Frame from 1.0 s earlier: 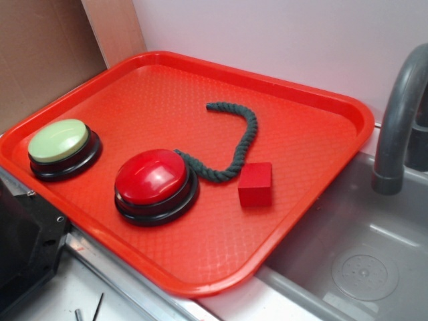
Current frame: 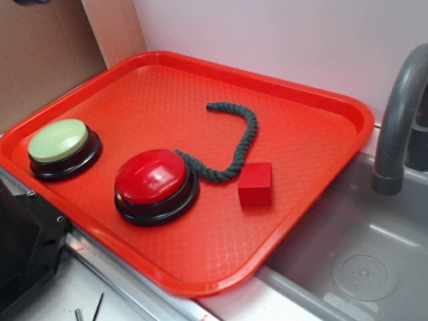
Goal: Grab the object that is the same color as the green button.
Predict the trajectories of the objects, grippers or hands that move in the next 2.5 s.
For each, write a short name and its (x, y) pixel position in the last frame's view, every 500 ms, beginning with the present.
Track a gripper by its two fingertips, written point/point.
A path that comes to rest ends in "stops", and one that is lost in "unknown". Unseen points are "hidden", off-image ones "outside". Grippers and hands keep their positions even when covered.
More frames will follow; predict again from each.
robot's right gripper: (55, 4)/outside (160, 60)/(217, 43) (213, 101)/(267, 91) (224, 129)/(276, 123) (243, 127)/(276, 123) (240, 128)/(257, 128)

